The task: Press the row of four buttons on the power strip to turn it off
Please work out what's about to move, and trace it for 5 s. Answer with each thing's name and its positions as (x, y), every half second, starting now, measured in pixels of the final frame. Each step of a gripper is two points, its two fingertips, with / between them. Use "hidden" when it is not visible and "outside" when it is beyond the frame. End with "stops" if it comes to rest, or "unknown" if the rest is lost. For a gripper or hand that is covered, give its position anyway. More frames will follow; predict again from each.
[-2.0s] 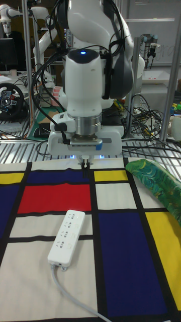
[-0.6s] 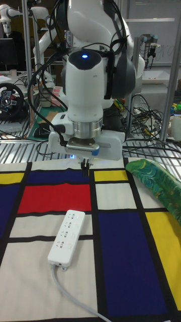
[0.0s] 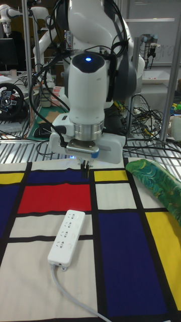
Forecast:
robot gripper with black fingers: (83, 178)/(87, 179) (82, 184)/(86, 185) (81, 190)/(85, 191) (78, 197)/(82, 198) (76, 203)/(79, 204) (76, 204)/(79, 205) (75, 205)/(79, 205) (75, 205)/(78, 206) stops

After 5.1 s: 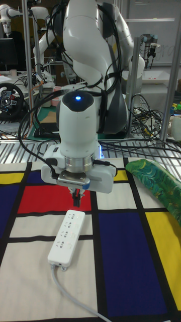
robot gripper with black fingers: (75, 207)/(78, 207) (72, 220)/(75, 220) (69, 229)/(72, 229) (66, 231)/(70, 232) (66, 233)/(69, 234) (66, 236)/(69, 237) (66, 238)/(69, 239) (66, 241)/(69, 242) (66, 243)/(69, 245) (65, 245)/(69, 246) (66, 246)/(69, 247)

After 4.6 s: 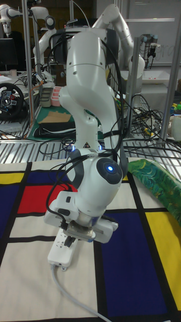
robot gripper with black fingers: (65, 245)/(69, 247) (66, 246)/(69, 247) (66, 246)/(69, 248) (66, 247)/(69, 248) (66, 247)/(69, 248) (65, 244)/(69, 246) (66, 241)/(69, 242) (68, 236)/(71, 238) (68, 235)/(72, 236) stops

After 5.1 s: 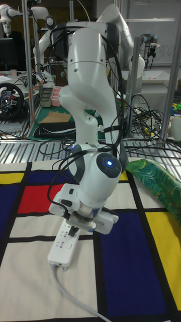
robot gripper with black fingers: (70, 235)/(73, 237) (70, 236)/(73, 237) (70, 235)/(73, 236) (70, 234)/(73, 235) (71, 231)/(74, 232) (72, 227)/(75, 229) (72, 225)/(76, 227) (72, 225)/(76, 226) (72, 225)/(76, 226) (73, 225)/(76, 227) (73, 226)/(76, 227)

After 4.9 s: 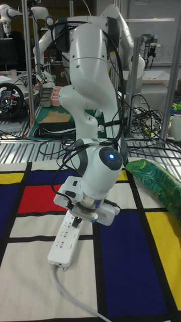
robot gripper with black fingers: (73, 226)/(76, 227) (73, 226)/(76, 227) (73, 226)/(76, 227) (73, 226)/(76, 228) (74, 223)/(78, 225) (76, 220)/(79, 222) (76, 219)/(79, 220) (76, 217)/(79, 219) stops

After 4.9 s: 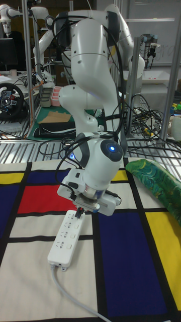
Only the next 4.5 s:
robot gripper with black fingers: (76, 217)/(79, 218) (76, 218)/(79, 219) (76, 218)/(79, 219) (76, 217)/(79, 219) (76, 216)/(79, 217) (77, 214)/(80, 215) (77, 211)/(80, 212) (79, 210)/(82, 210) (81, 209)/(84, 209) (81, 208)/(85, 208)

